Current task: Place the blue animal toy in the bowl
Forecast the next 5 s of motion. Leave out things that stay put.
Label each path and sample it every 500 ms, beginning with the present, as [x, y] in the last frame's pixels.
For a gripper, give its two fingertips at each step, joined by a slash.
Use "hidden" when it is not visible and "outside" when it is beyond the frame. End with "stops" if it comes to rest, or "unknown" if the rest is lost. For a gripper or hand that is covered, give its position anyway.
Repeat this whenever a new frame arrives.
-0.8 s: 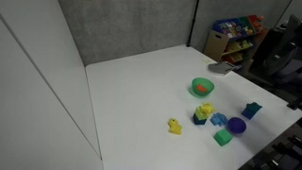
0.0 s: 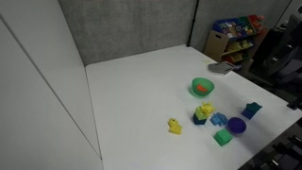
teal animal toy: [254, 107] [254, 107] [254, 107] [254, 107] [254, 107] [254, 106] [252, 100] [243, 85] [229, 75] [216, 75] [206, 83]
gripper: [281, 56]/[271, 64] [272, 68]/[263, 74] [263, 85]/[254, 91] [260, 97]/[251, 103] [259, 103]/[251, 109] [259, 105]/[255, 108] [256, 98]/[253, 100] [246, 83]/[244, 85] [232, 73]/[230, 74] [219, 74]/[217, 75] [214, 76]/[210, 78]

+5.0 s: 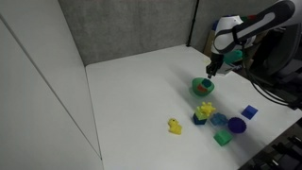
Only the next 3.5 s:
gripper: [214, 76]/[210, 78] [218, 77]/[210, 82] [226, 77]/[218, 82] [239, 73]/[230, 78] [253, 74]/[242, 80] [271, 72]/[258, 79] [295, 68]/[281, 77] [300, 69]/[286, 77]

